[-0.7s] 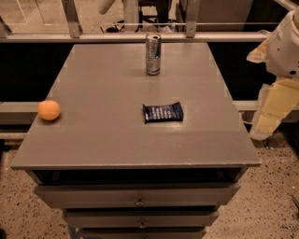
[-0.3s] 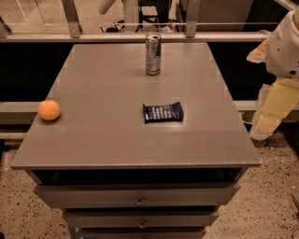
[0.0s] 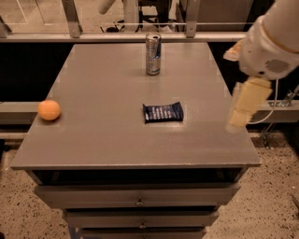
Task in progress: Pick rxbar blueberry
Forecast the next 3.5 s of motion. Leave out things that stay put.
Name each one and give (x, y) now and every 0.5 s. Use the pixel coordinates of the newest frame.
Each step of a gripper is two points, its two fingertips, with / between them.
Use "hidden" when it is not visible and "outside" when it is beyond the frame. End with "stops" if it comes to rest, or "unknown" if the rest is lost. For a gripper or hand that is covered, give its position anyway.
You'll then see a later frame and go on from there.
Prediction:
dark blue rxbar: (163, 113) (163, 113) (163, 113) (163, 113) (163, 113) (163, 110) (162, 101) (163, 93)
robot gripper: (233, 129)/(226, 56) (190, 121)/(183, 56) (170, 122)/(163, 63) (165, 128)/(158, 74) (162, 126)/(157, 88) (159, 119)/(157, 100) (157, 108)/(156, 94) (158, 99)/(156, 84)

